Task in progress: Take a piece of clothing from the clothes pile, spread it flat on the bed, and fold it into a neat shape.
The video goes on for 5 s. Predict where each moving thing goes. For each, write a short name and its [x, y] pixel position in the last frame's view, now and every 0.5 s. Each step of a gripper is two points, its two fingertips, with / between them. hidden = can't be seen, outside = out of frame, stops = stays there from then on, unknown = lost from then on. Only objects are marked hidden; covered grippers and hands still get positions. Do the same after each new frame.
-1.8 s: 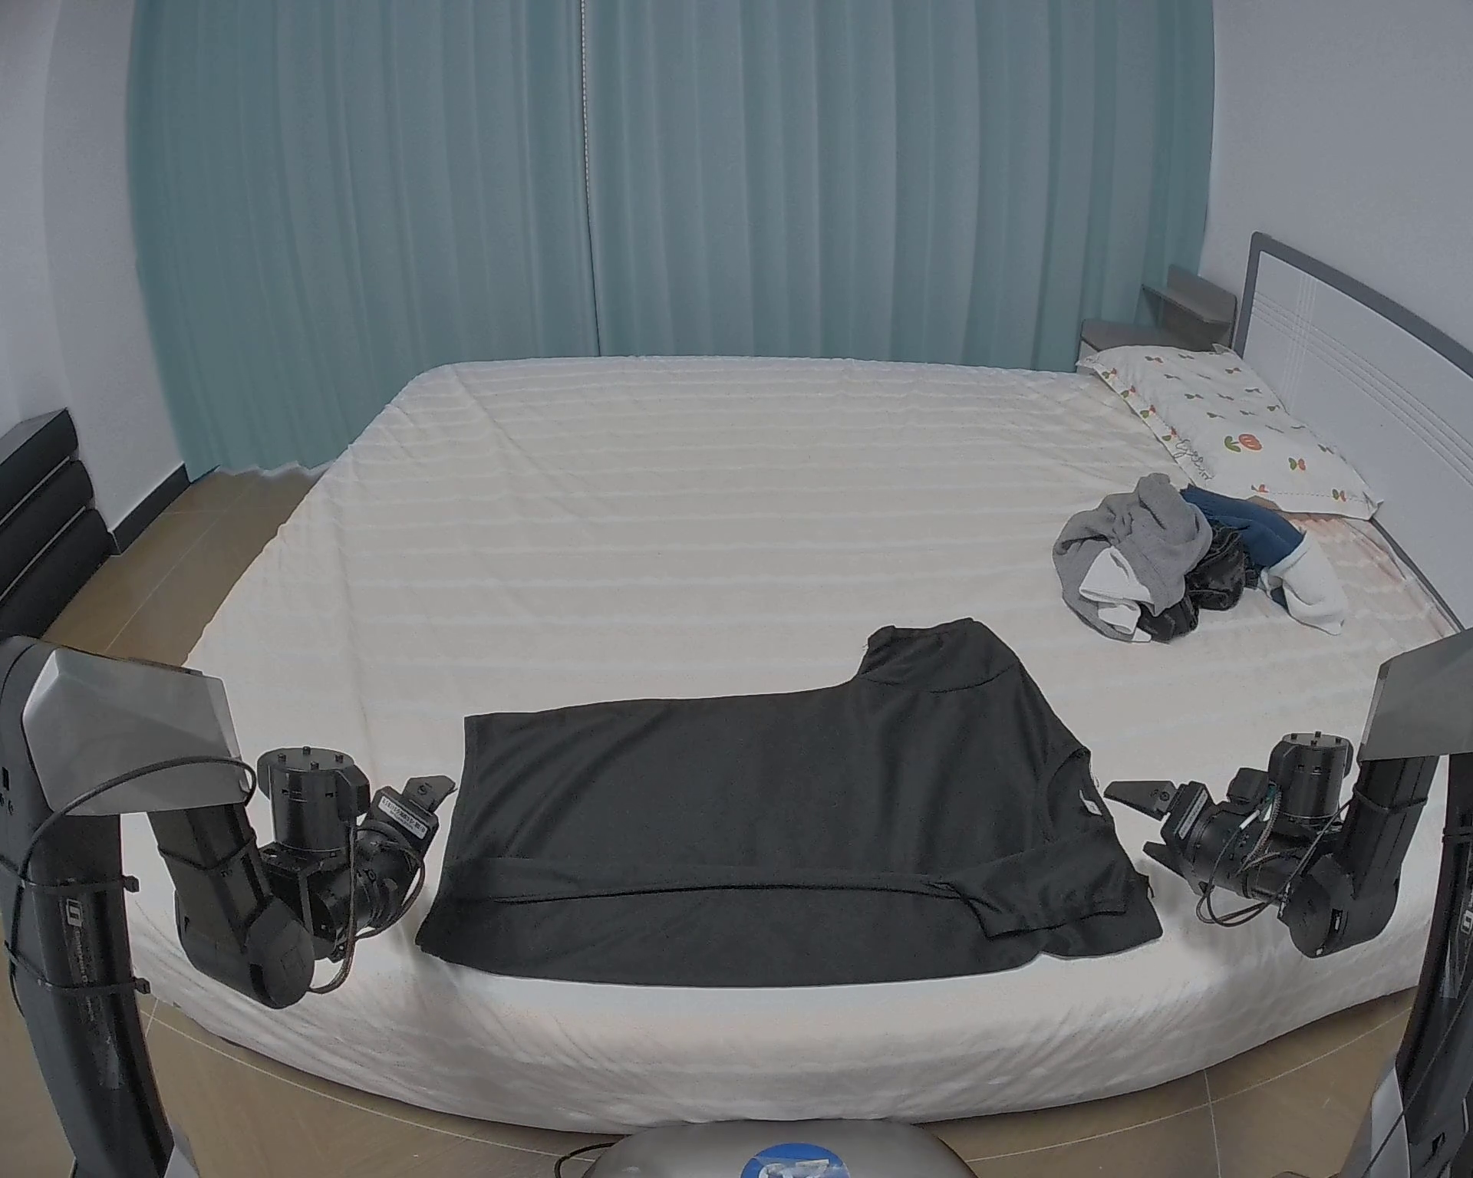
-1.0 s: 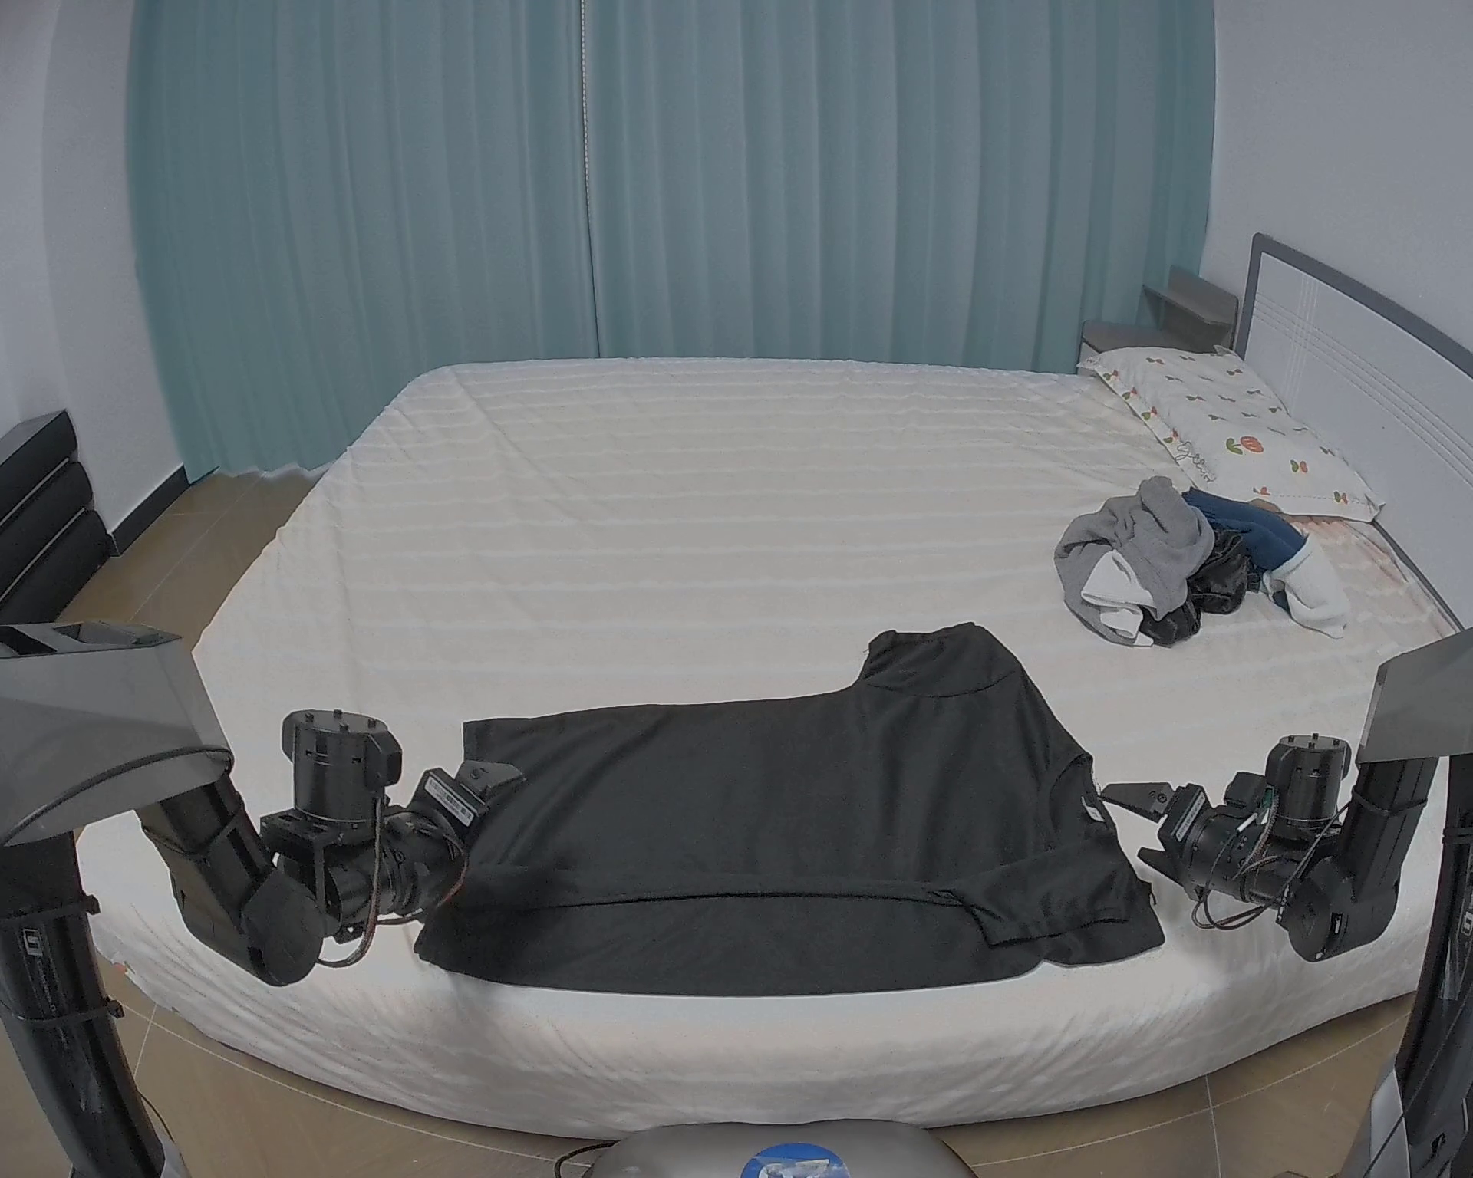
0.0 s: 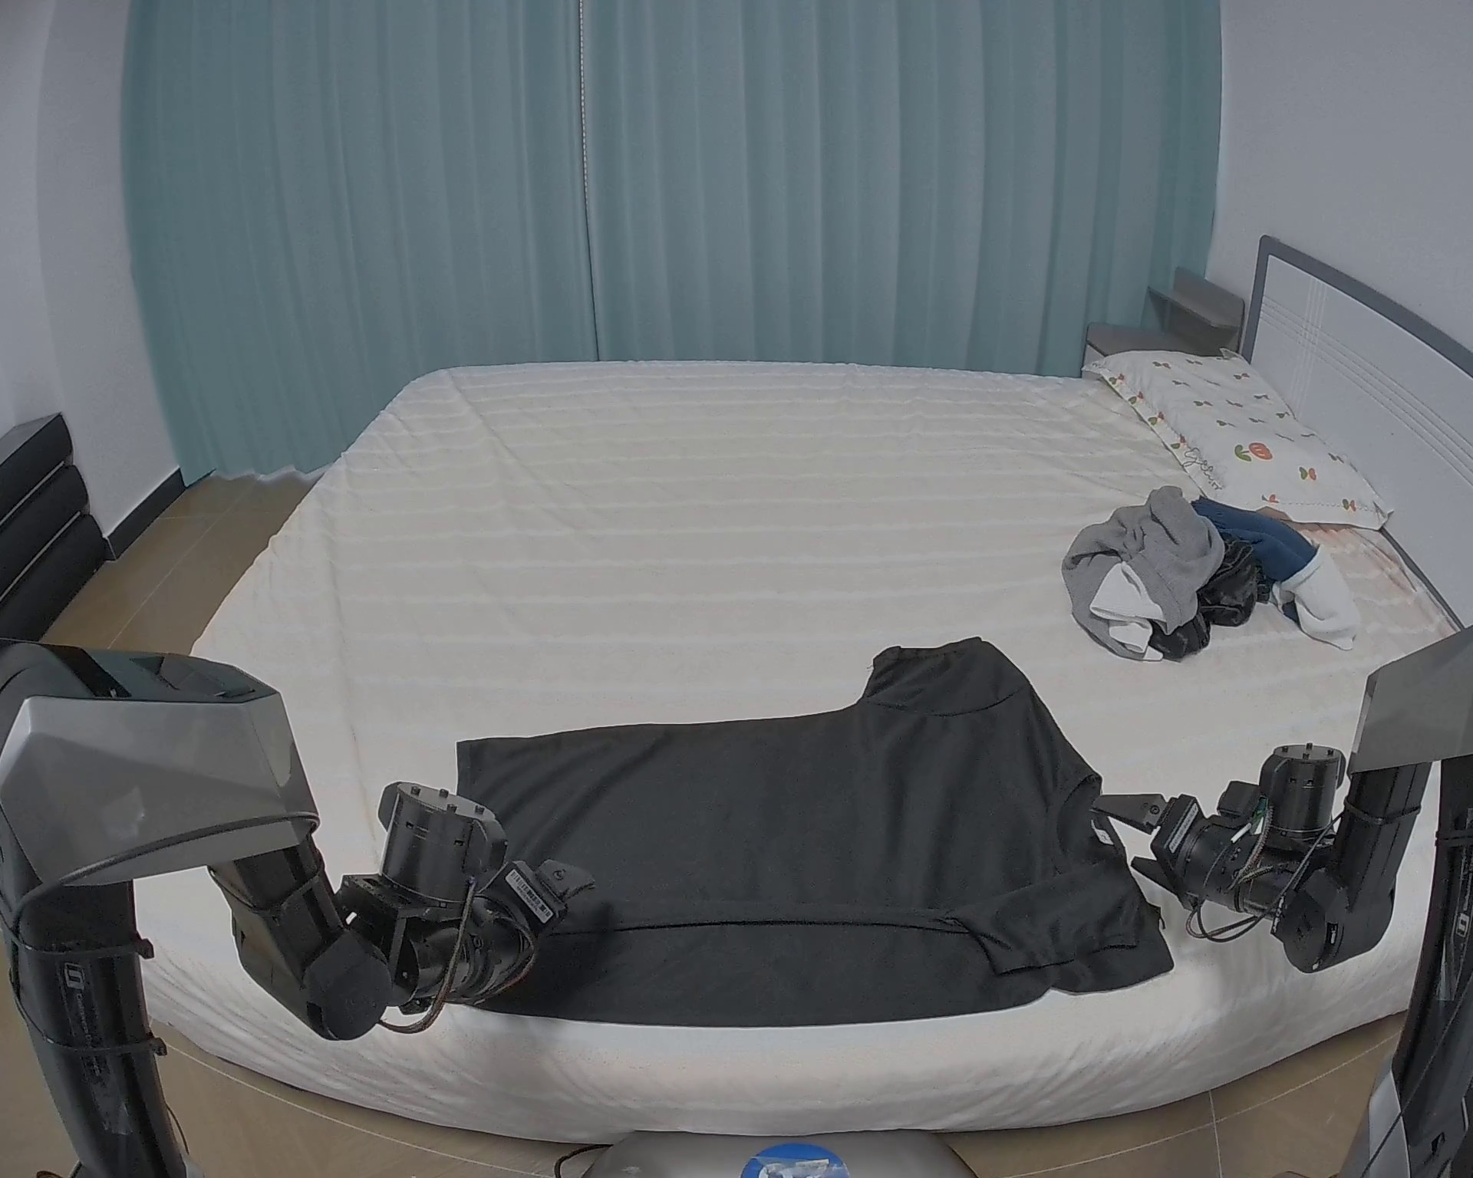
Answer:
robot's left gripper: [517, 953]/[588, 879] [507, 916]/[577, 842] [482, 850]/[528, 763] [451, 829]/[490, 739] [417, 845]/[487, 790] [449, 866]/[524, 827] [459, 876]/[521, 846] [469, 854]/[473, 853] [465, 864]/[469, 862] [455, 870]/[459, 868] [458, 876]/[462, 874]
robot's right gripper: [1101, 795]/[1138, 852] [1101, 795]/[1137, 852] [1096, 799]/[1133, 854] [1096, 800]/[1133, 855] [1096, 799]/[1133, 855] [1093, 801]/[1130, 857] [1092, 802]/[1130, 857] [1095, 800]/[1132, 855] [1095, 795]/[1132, 849] [1086, 812]/[1128, 860] [1095, 848]/[1106, 858]

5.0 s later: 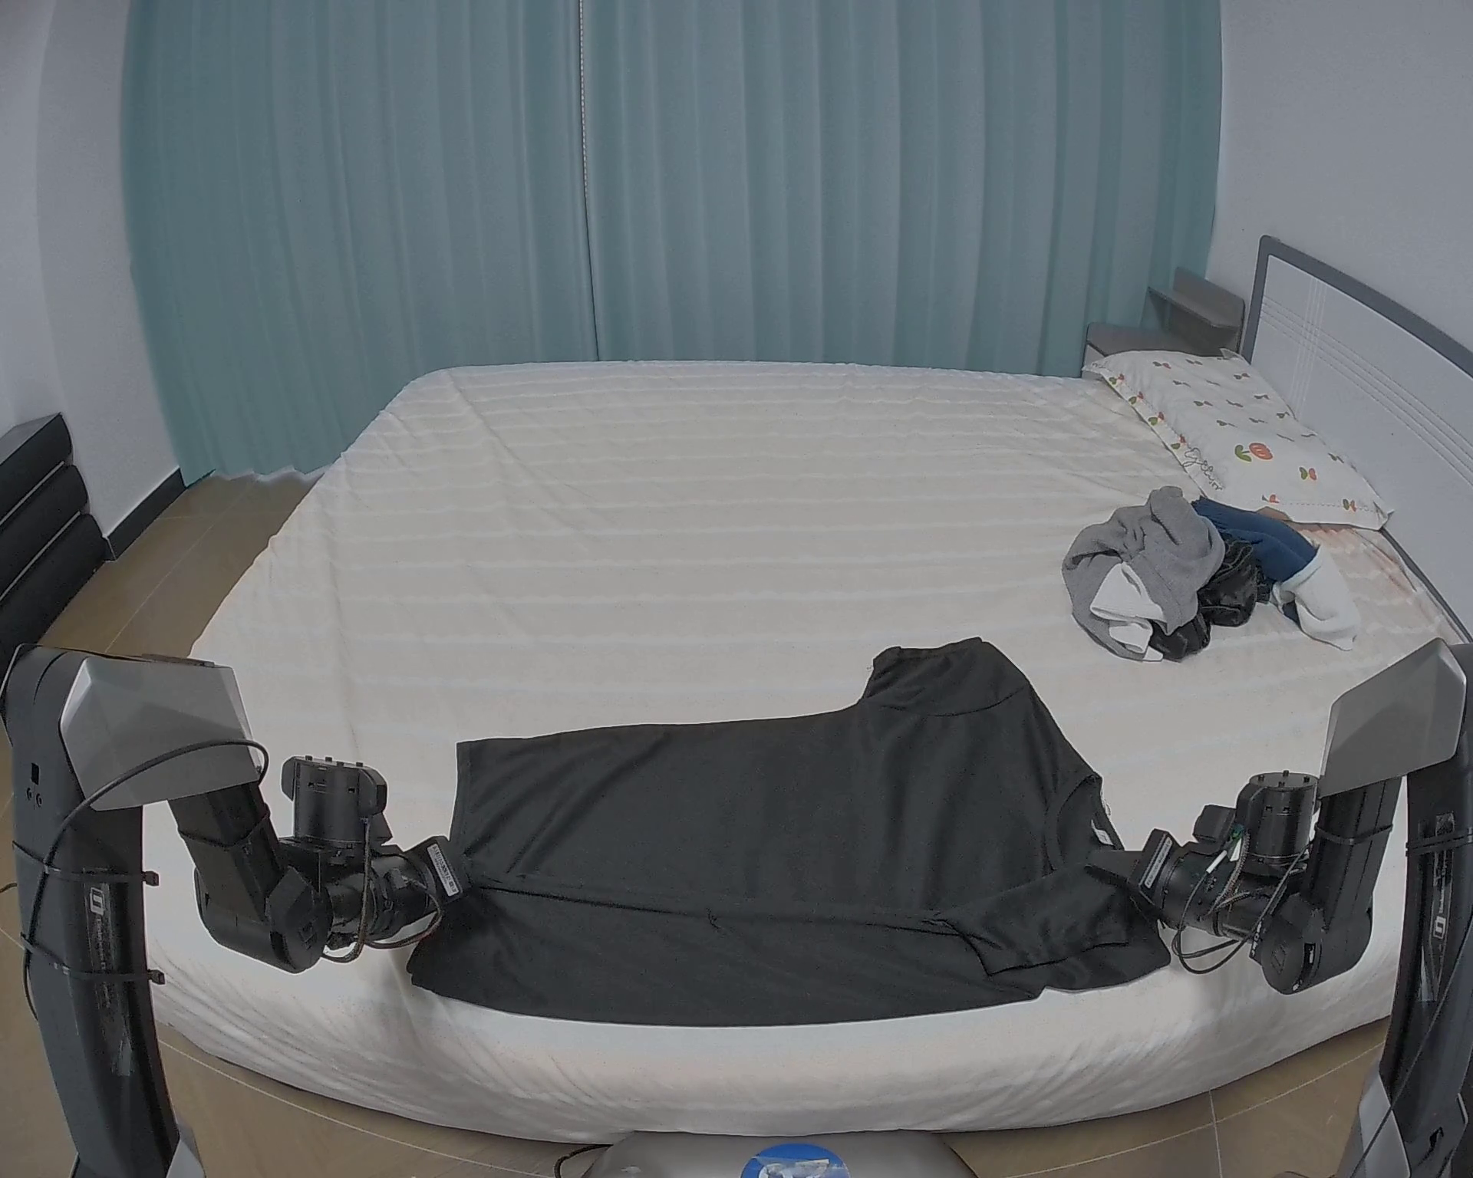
black T-shirt: [815, 861] [815, 858] [815, 854] [815, 851] [813, 846] [810, 832] stops
robot's left gripper: [458, 876]/[462, 874] [460, 877]/[464, 874] [454, 852]/[457, 849] [455, 855]/[459, 852] [421, 875]/[486, 824] [408, 857]/[469, 803] stops
robot's right gripper: [1095, 848]/[1106, 858] [1111, 828]/[1113, 830] [1120, 818]/[1122, 820] [1111, 820]/[1115, 825] [1109, 766]/[1144, 822] [1076, 781]/[1116, 850] [1040, 807]/[1082, 879] [1022, 815]/[1066, 885] [1044, 849]/[1047, 854] [1059, 835]/[1062, 839] [1068, 872]/[1072, 874]

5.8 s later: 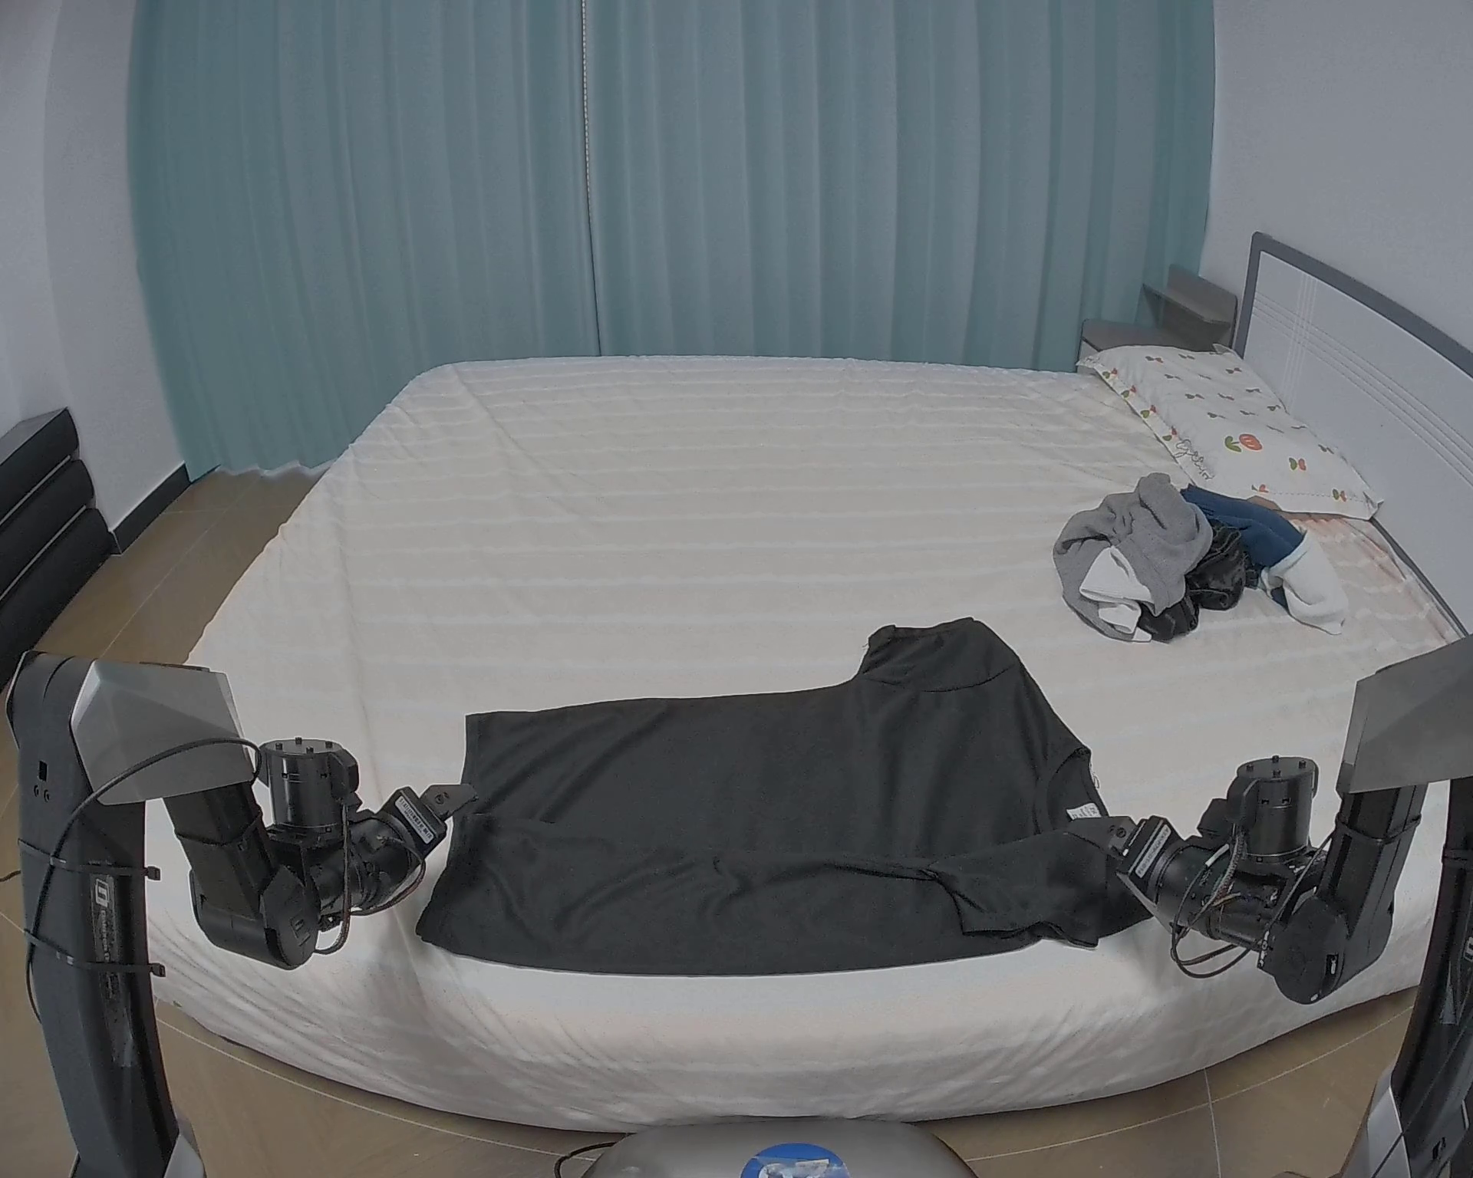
robot's left gripper: [415, 851]/[470, 791] [415, 851]/[470, 792] [415, 851]/[470, 792] [415, 851]/[470, 791] [415, 851]/[470, 791] [415, 851]/[470, 791] [415, 851]/[470, 791] [413, 848]/[467, 787] [431, 845]/[487, 785] [432, 875]/[498, 828] [426, 899]/[501, 867]
robot's right gripper: [1078, 817]/[1130, 875] [1067, 819]/[1112, 873] [1097, 845]/[1100, 848] [1083, 806]/[1123, 861] [1083, 815]/[1113, 855] [1105, 828]/[1108, 831] [1113, 813]/[1115, 817] [1100, 781]/[1132, 844] [1130, 748]/[1154, 823] [1126, 753]/[1151, 828] [1124, 760]/[1150, 834]

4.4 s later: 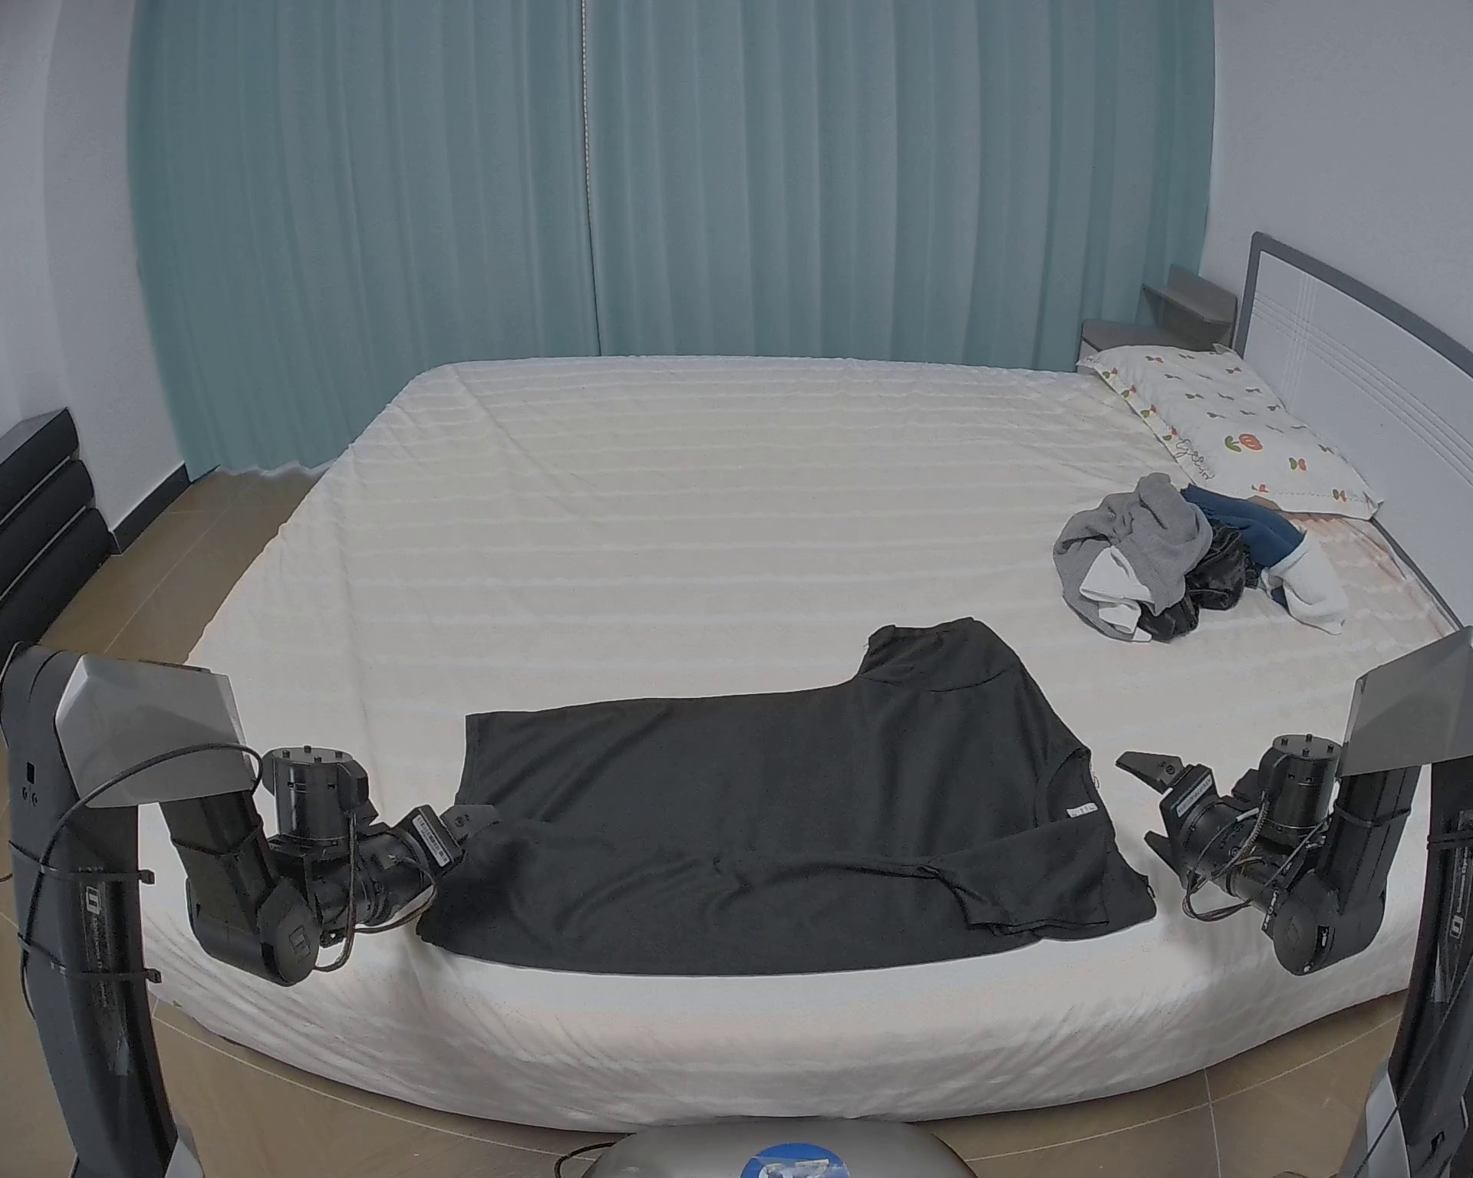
black T-shirt: [808, 824] [808, 824] [808, 824] [805, 825] [803, 826] [802, 827] [801, 828] [799, 836] [794, 854] [789, 872] [782, 878]
robot's left gripper: [430, 863]/[494, 812] [428, 896]/[502, 865] [447, 896]/[454, 894] [429, 919]/[434, 918] [423, 938]/[427, 938] [419, 953]/[424, 952] [384, 923]/[461, 912] [387, 847]/[453, 796] [403, 841]/[467, 788] [413, 837]/[476, 782] [400, 807]/[464, 750]

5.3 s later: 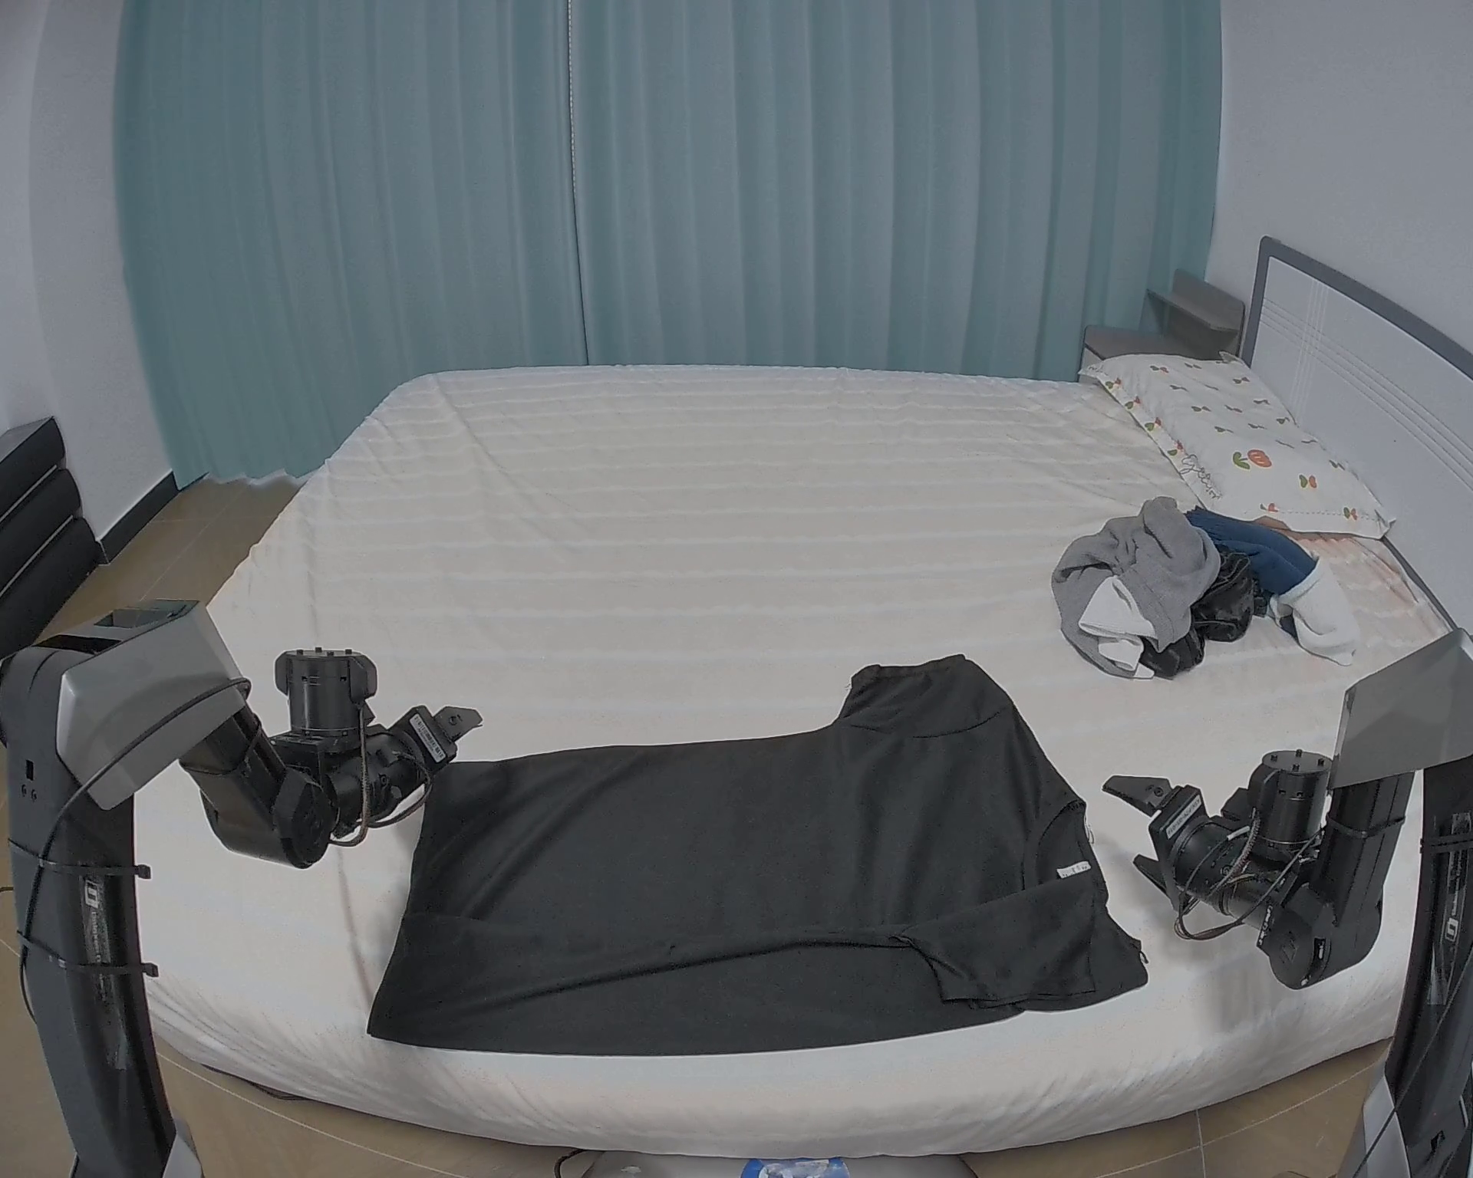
robot's left gripper: [411, 772]/[476, 718] [424, 781]/[489, 732] [450, 771]/[456, 766] [445, 740]/[449, 737] [440, 739]/[443, 735] [425, 746]/[428, 741] [425, 743]/[428, 739] [423, 730]/[426, 726] [419, 699]/[422, 695] stops
robot's right gripper: [1114, 776]/[1141, 850] [1100, 784]/[1129, 857] [1090, 778]/[1118, 853] [1032, 724]/[1068, 799] [991, 655]/[1045, 705] [980, 659]/[1031, 701] [993, 684]/[1010, 697] [1025, 679]/[1028, 681] [1059, 652]/[1061, 655] [1087, 641]/[1089, 643] [1087, 678]/[1088, 680]

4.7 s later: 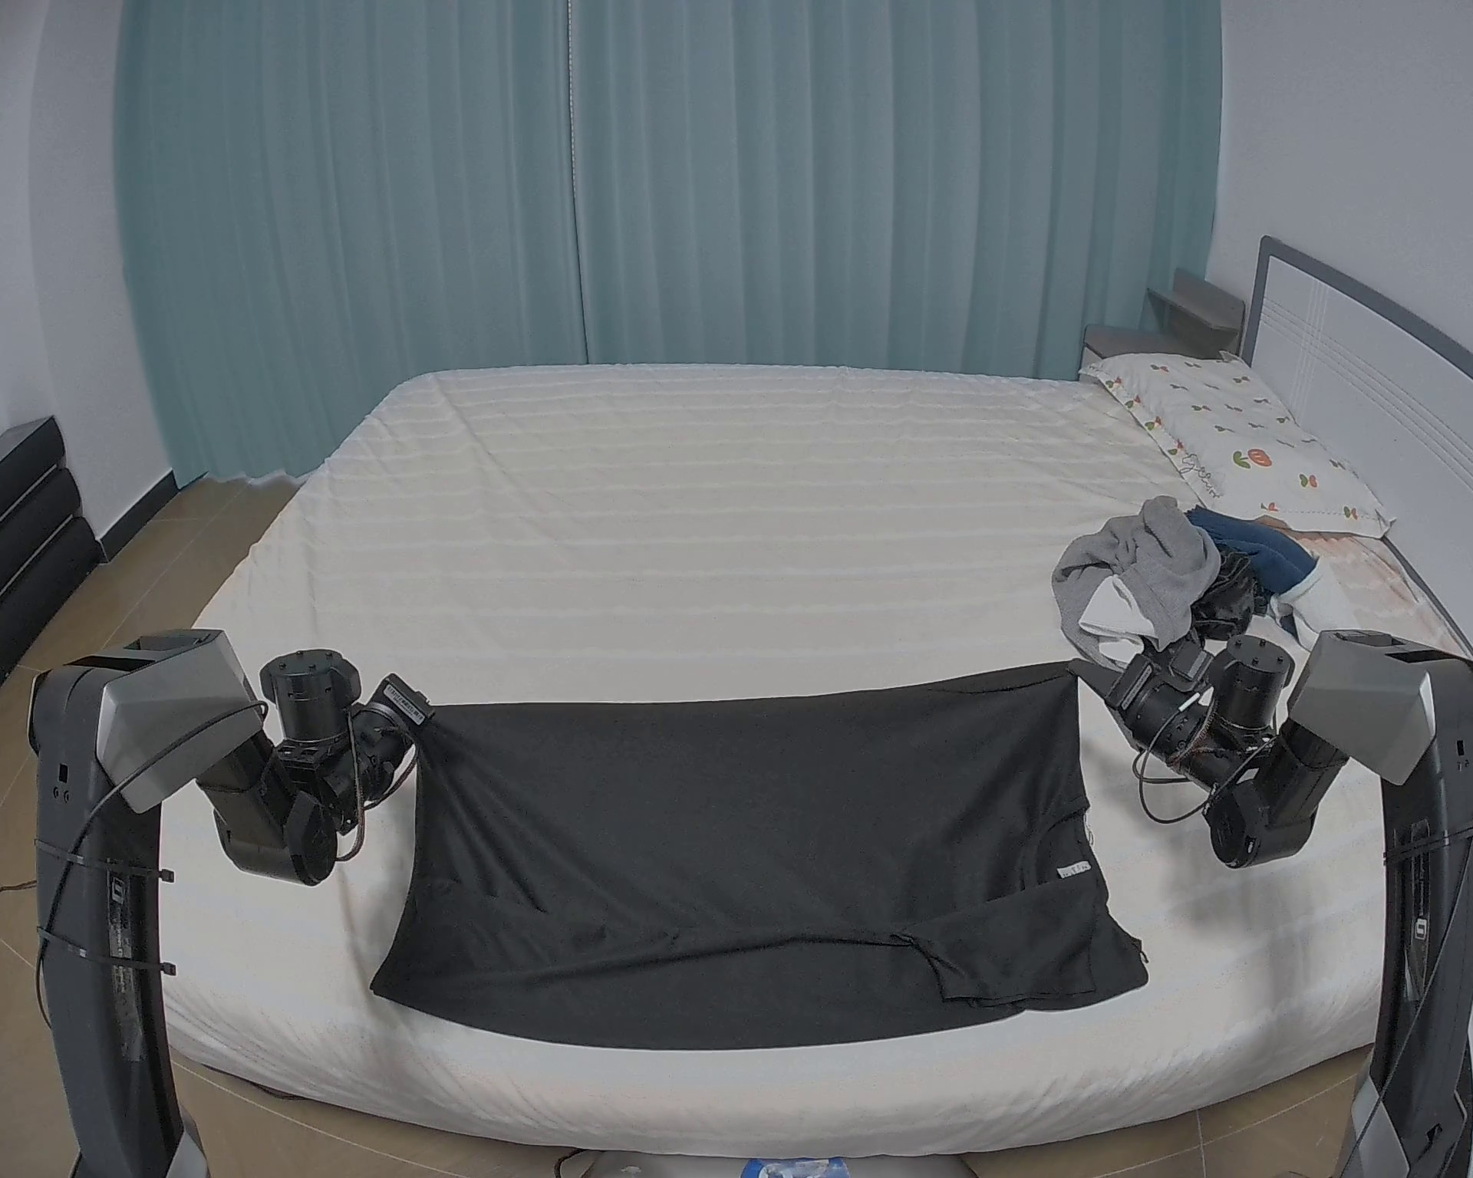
black T-shirt: [762, 858] [759, 874] [757, 890] [762, 905] [767, 915] stops
robot's left gripper: [416, 701]/[419, 697] [412, 717]/[416, 714] [412, 742]/[415, 739] [417, 766]/[421, 764] [426, 826]/[431, 825] [419, 865]/[423, 866] [427, 897]/[432, 898] [404, 904]/[459, 916] [390, 890]/[462, 901] [389, 839]/[449, 820] [404, 837]/[465, 792]
robot's right gripper: [1082, 656]/[1084, 658] [1093, 686]/[1095, 689] [1097, 720]/[1099, 722] [1087, 771]/[1089, 774] [1106, 800]/[1108, 802] [1107, 832]/[1109, 833] [1107, 848]/[1110, 848] [1101, 859]/[1105, 860] [1096, 816]/[1135, 834] [1098, 784]/[1132, 812] [1085, 783]/[1117, 816]

